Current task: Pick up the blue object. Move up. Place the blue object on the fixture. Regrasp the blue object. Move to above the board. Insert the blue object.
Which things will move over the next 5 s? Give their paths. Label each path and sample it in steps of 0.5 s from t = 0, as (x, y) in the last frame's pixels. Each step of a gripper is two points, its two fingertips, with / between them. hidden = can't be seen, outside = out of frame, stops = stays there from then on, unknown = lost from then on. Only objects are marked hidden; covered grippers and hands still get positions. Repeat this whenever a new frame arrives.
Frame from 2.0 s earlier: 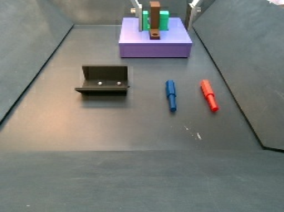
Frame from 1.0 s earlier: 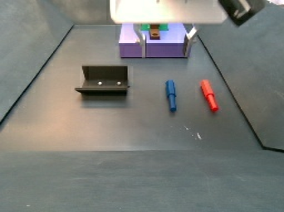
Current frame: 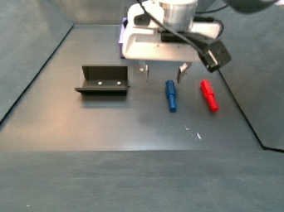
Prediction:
blue peg: (171, 95) (171, 95) (171, 95) (168, 96) (169, 96) (170, 97) (168, 94) (170, 82) (154, 69) (135, 58) (122, 51)
gripper: (146, 79)/(176, 81) (147, 83)/(177, 85) (149, 85)/(179, 87) (158, 85)/(172, 86) (159, 86)/(172, 87) (160, 86)/(173, 87) (158, 86)/(171, 86) (160, 69)/(175, 70) (146, 57)/(161, 58) (128, 43)/(143, 47) (115, 34)/(131, 38)

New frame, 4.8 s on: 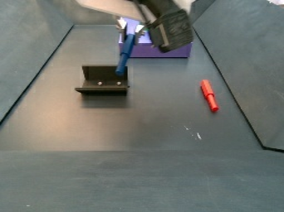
blue peg: (126, 53) (116, 47) (109, 51) (105, 61) (107, 66) stops
gripper: (119, 38)/(135, 42) (110, 29)/(125, 33) (100, 37)/(115, 39) (98, 45)/(113, 47) (100, 50)/(114, 52) (100, 51)/(114, 53) (99, 54)/(113, 56) (93, 43)/(124, 48) (89, 38)/(120, 42) (85, 39)/(118, 43) (80, 34)/(114, 38)

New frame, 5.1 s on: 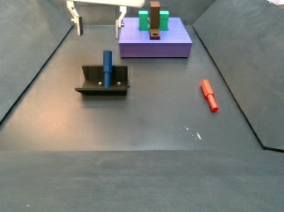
blue peg: (107, 69) (107, 69) (107, 69) (107, 69) (107, 69) (107, 69) (107, 69) (107, 68) (109, 68) (107, 56) (99, 19)
gripper: (80, 33)/(114, 37) (78, 40)/(111, 40) (81, 41)/(116, 42) (85, 48)/(119, 51) (88, 57)/(121, 60) (89, 61)/(122, 63) (99, 62)/(114, 63) (99, 62)/(114, 63) (101, 61)/(115, 62) (101, 60)/(116, 61) outside/(109, 1)

